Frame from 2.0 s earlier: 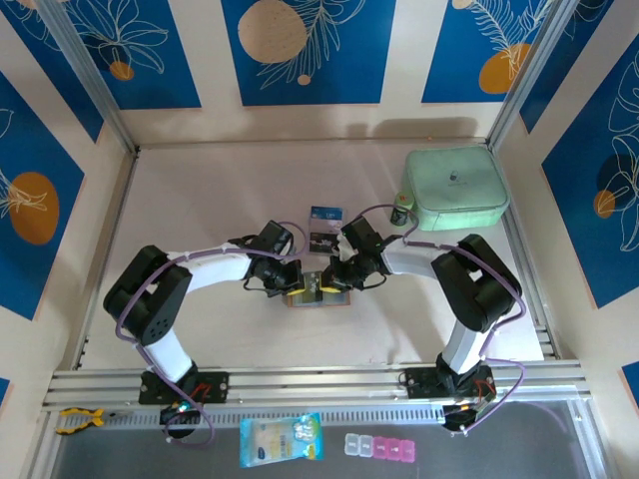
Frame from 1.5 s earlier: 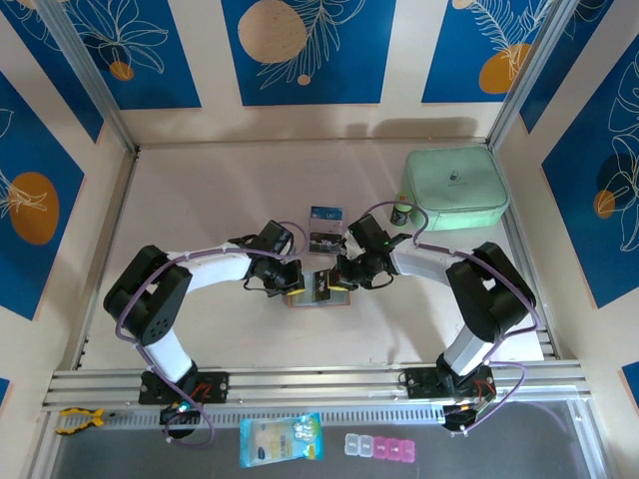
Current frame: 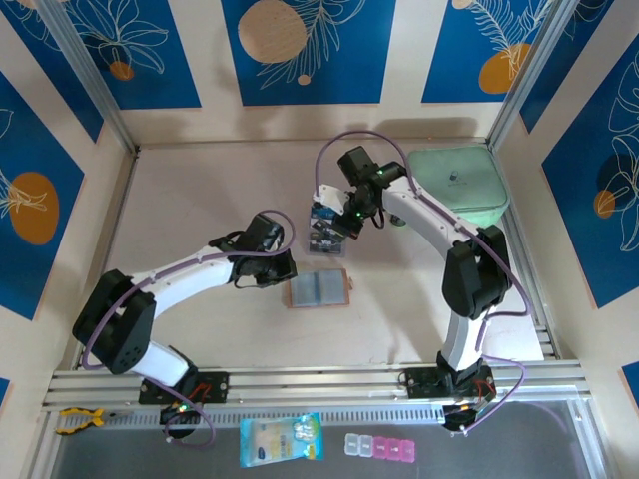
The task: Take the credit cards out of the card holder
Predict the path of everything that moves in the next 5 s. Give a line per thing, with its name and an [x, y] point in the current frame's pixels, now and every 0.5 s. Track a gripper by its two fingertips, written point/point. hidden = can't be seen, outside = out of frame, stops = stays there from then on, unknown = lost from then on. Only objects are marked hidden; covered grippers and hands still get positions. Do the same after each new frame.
robot's left gripper: [292, 276]/[294, 275] [290, 274]/[292, 273] [288, 276]/[290, 275] [287, 276]/[289, 275] [287, 277]/[289, 276] [287, 280]/[289, 279] [291, 282]/[292, 282] [290, 290]/[291, 289] [287, 294]/[287, 294] stops
robot's right gripper: [338, 228]/[338, 228] [339, 229]/[339, 229] [336, 227]/[336, 227] [341, 222]/[341, 222] [339, 233]/[339, 233] [338, 236]/[340, 231] [330, 245]/[332, 244] [334, 271]/[335, 271] [322, 280]/[322, 280] [308, 282]/[313, 283] [307, 287]/[312, 288]

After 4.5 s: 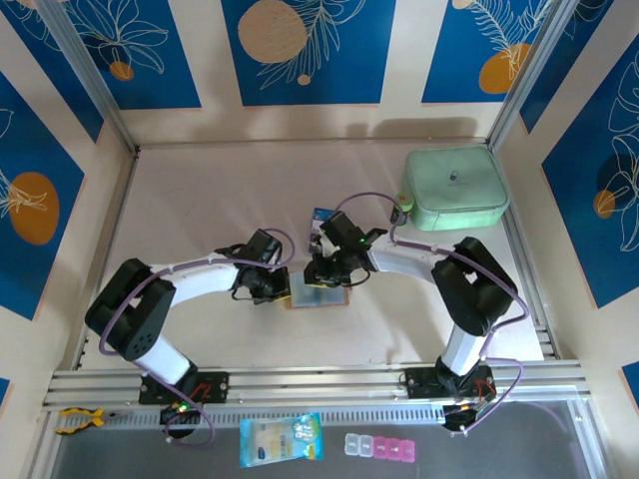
robot's left gripper: [286, 295]/[287, 294] [286, 295]/[287, 295] [283, 295]/[284, 295] [276, 288]/[277, 288] [283, 281]/[284, 281] [299, 275]/[300, 275] [295, 277]/[298, 276] [298, 289]/[299, 288] stops
robot's right gripper: [308, 282]/[313, 283] [307, 287]/[312, 288] [314, 289]/[319, 289] [318, 290]/[323, 291] [320, 291]/[323, 291] [327, 293]/[329, 294] [325, 293]/[327, 293] [322, 291]/[325, 291] stops

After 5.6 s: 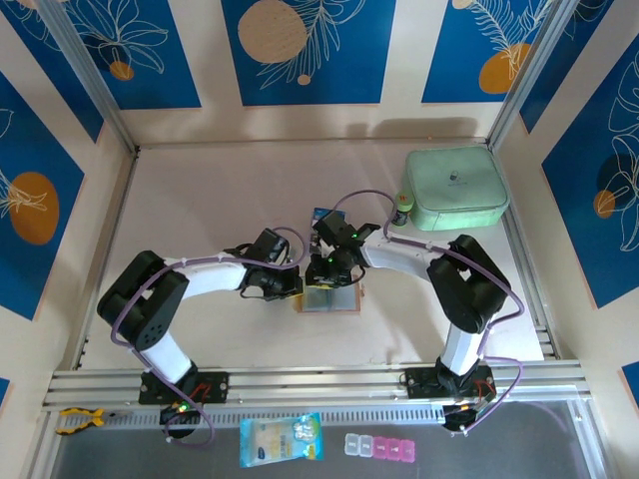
robot's left gripper: [301, 293]/[301, 293] [298, 293]/[298, 293] [298, 293]/[298, 292] [303, 291]/[309, 289] [313, 296]/[320, 294] [318, 295]/[325, 292] [345, 291]/[355, 288] [342, 292]/[352, 288] [308, 288]/[316, 286] [298, 294]/[305, 292] [299, 293]/[303, 292]
robot's right gripper: [312, 284]/[319, 285] [316, 289]/[323, 290] [322, 290]/[327, 291] [325, 292]/[328, 293] [326, 291]/[329, 293] [331, 283]/[336, 285] [363, 270]/[371, 273] [360, 280]/[367, 283] [338, 290]/[344, 292] [338, 299]/[341, 300] [335, 296]/[337, 297]

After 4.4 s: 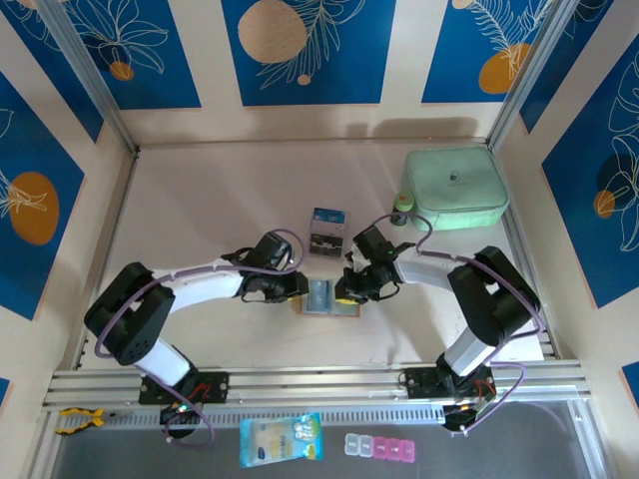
robot's right gripper: [338, 298]/[342, 299] [334, 296]/[336, 297] [343, 297]/[346, 298] [329, 288]/[334, 289] [323, 289]/[328, 291] [325, 290]/[332, 291] stops

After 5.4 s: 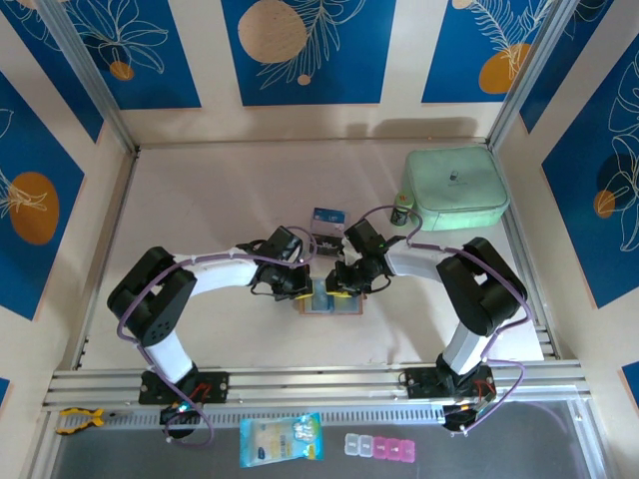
blue credit card: [321, 295] [321, 295] [321, 295] [321, 295] [323, 296] [332, 292] [341, 270] [342, 239] [339, 221] [335, 208] [335, 211]
robot's left gripper: [310, 294]/[310, 294] [310, 294]/[310, 294] [310, 294]/[310, 294] [310, 294]/[310, 294] [309, 295]/[310, 294] [307, 295]/[307, 295] [303, 295]/[308, 293] [299, 288]/[304, 287] [293, 290]/[298, 288] [289, 291]/[294, 290] [290, 295]/[296, 293]
robot's right gripper: [329, 292]/[335, 293] [331, 294]/[333, 294] [334, 296]/[335, 297] [329, 294]/[332, 295] [332, 295]/[332, 295] [342, 297]/[342, 297] [351, 269]/[351, 269] [351, 231]/[351, 231] [345, 212]/[346, 212] stops

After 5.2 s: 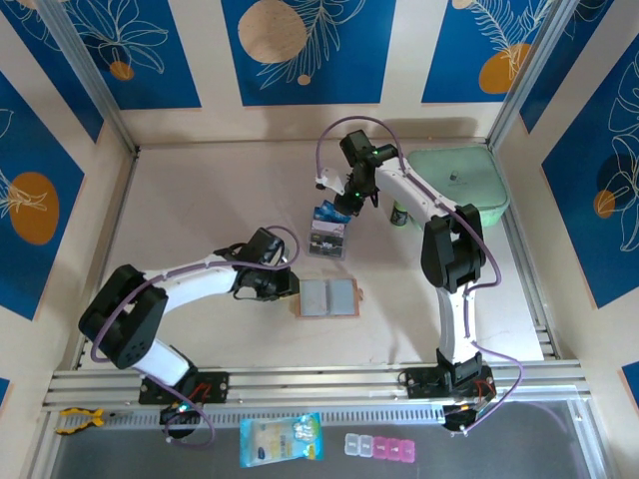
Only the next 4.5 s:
robot's right gripper: [341, 210]/[342, 207] [343, 208]/[346, 204] [332, 250]/[335, 249] [330, 281]/[330, 281] [324, 291]/[324, 291] [321, 296]/[327, 297] [314, 297]/[320, 298] [317, 298]/[324, 299] [323, 297]/[329, 298] [325, 298]/[329, 299]

